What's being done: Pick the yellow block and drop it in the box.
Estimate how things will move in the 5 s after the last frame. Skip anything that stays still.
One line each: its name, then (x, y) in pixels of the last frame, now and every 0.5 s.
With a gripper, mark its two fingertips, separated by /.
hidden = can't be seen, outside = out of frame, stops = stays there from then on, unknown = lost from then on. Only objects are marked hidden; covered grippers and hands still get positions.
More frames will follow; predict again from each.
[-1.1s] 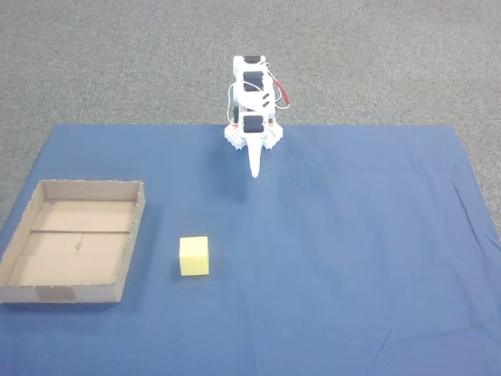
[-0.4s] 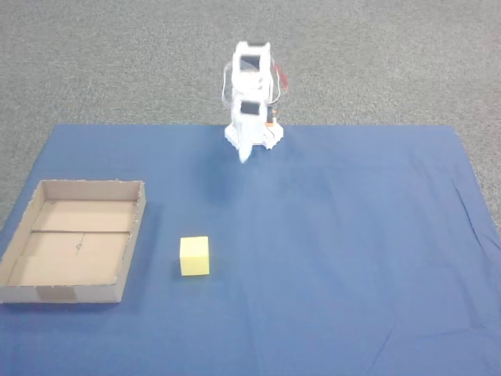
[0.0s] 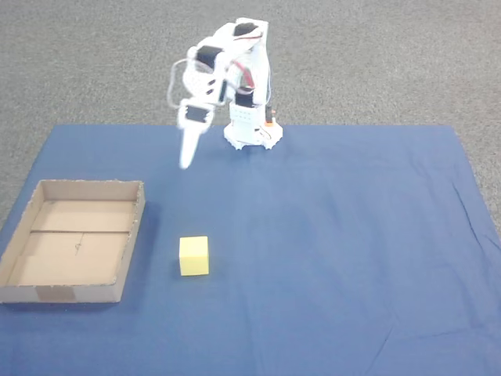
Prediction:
yellow block: (194, 256) (194, 256) (194, 254) (142, 184) (98, 144) (85, 215) (88, 237) stops
white robot gripper: (184, 168)/(186, 164) (194, 252)/(197, 240) (196, 264)/(196, 248) (141, 188)/(147, 181) (93, 145)/(104, 143) (84, 214)/(94, 204) (134, 183)/(143, 171) (238, 160)/(240, 159) (255, 177)/(255, 174) stops

